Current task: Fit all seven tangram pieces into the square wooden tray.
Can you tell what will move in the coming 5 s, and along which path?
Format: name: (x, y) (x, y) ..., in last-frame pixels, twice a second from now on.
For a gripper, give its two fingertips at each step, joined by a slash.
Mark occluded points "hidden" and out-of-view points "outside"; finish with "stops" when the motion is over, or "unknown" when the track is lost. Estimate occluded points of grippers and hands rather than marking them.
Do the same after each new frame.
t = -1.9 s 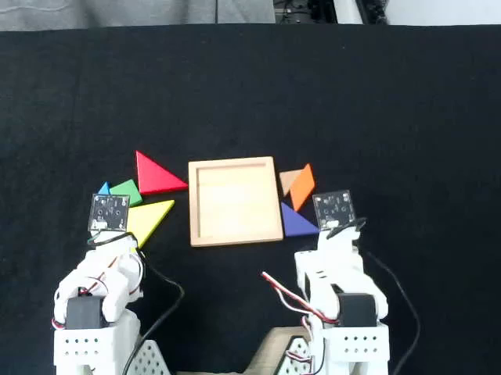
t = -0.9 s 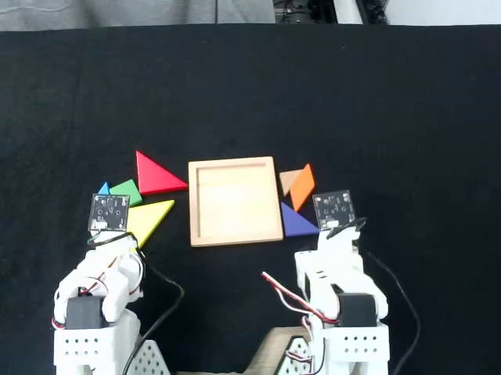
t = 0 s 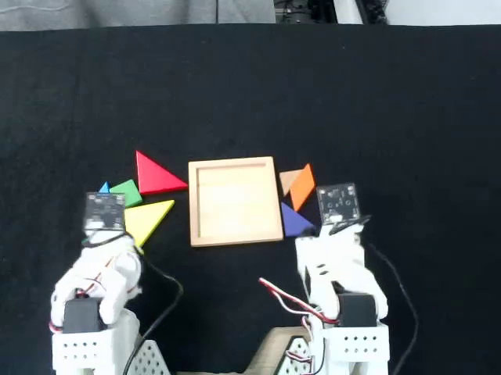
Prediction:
left gripper: (128, 253)/(120, 255) (86, 237)/(78, 242) (84, 250)/(76, 254) (82, 249)/(71, 253) (82, 248)/(67, 253) (85, 246)/(67, 252) (87, 244)/(68, 252) stops
right gripper: (324, 247)/(332, 246) (323, 236)/(331, 234) (297, 233)/(305, 229) (241, 195)/(249, 190) (194, 164)/(202, 158) (183, 162)/(192, 155) (173, 160)/(182, 153) (178, 160)/(187, 153) (242, 167)/(250, 162) (305, 174)/(314, 171) (312, 178)/(326, 178)

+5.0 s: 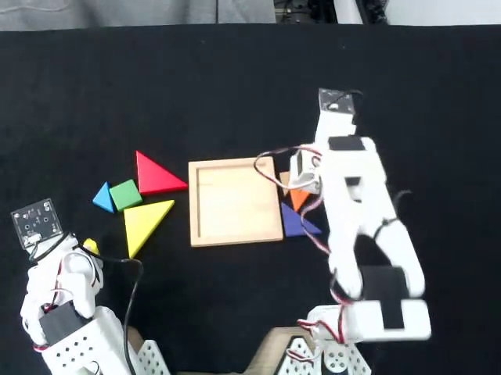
orange parallelogram: (302, 187) (302, 187) (302, 187) (303, 192) (303, 191) (277, 196) (259, 203) (258, 211) (265, 209) stops
right gripper: (312, 178)/(326, 178) (302, 181)/(323, 184) (293, 180)/(315, 183) (295, 184)/(315, 187) (296, 183)/(315, 184) (268, 191)/(286, 187) (251, 199)/(269, 193) (249, 208)/(267, 201) (256, 205)/(274, 199) (255, 205)/(273, 200) (261, 208)/(278, 201)

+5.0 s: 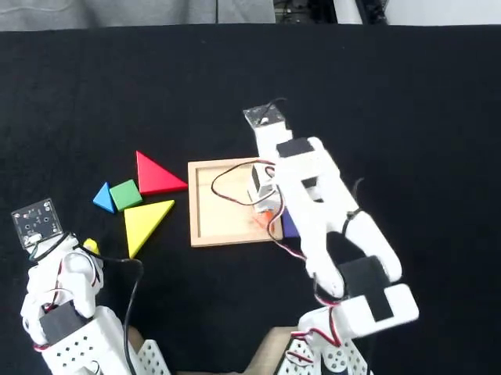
right gripper: (261, 208)/(278, 201) (257, 212)/(275, 204) (254, 216)/(271, 207) (253, 219)/(270, 209) (256, 217)/(273, 209) (259, 211)/(275, 204) (251, 202)/(268, 195) (246, 195)/(262, 188) (241, 193)/(256, 186) (240, 198)/(254, 191) (262, 198)/(277, 191)

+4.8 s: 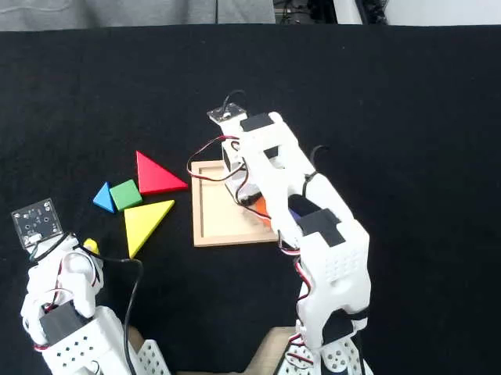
purple triangle: (297, 223) (297, 223) (297, 223) (297, 223) (308, 215) (323, 206) (323, 205) (323, 204) (324, 203) (328, 201) (309, 189)
right gripper: (244, 200)/(259, 193) (289, 194)/(304, 188) (301, 203)/(318, 195) (290, 223)/(311, 210) (300, 216)/(317, 204) (315, 212)/(330, 199) (317, 211)/(330, 198) (318, 210)/(329, 196) (320, 209)/(329, 194) (324, 206)/(334, 192) (305, 194)/(315, 180)

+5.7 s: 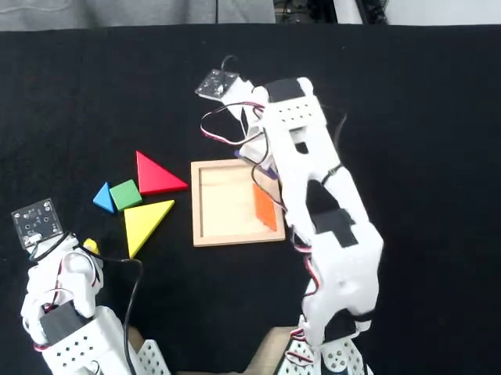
purple triangle: (260, 161) (258, 167) (257, 173) (257, 174) (253, 175) (247, 176) (248, 177) (248, 179) (248, 179) hidden hidden
right gripper: (256, 166)/(266, 153) (255, 172)/(265, 159) (254, 178)/(263, 164) (254, 178)/(263, 165) (250, 179)/(260, 166) (245, 179)/(256, 165) (248, 173)/(260, 157) (239, 177)/(250, 162) (223, 192)/(233, 179) (225, 189)/(235, 176) (232, 198)/(240, 186)

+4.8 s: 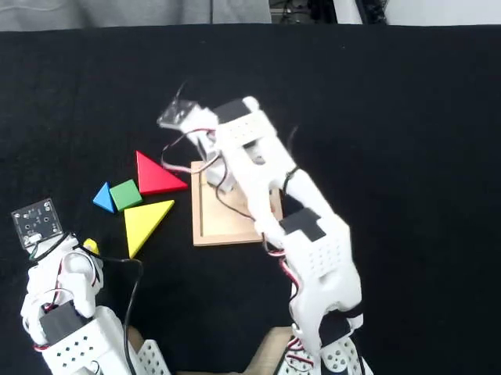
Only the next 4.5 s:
orange parallelogram: (261, 208) (265, 208) (268, 209) (269, 209) (270, 209) (271, 209) (271, 209) (271, 210) (272, 213) (268, 219)
right gripper: (227, 187)/(236, 174) (245, 196)/(253, 184) (253, 195)/(262, 183) (253, 201)/(262, 189) (253, 212)/(262, 201) (252, 224)/(260, 212) (245, 236)/(253, 224) (245, 242)/(250, 230) (246, 247)/(252, 235) (238, 251)/(243, 239)

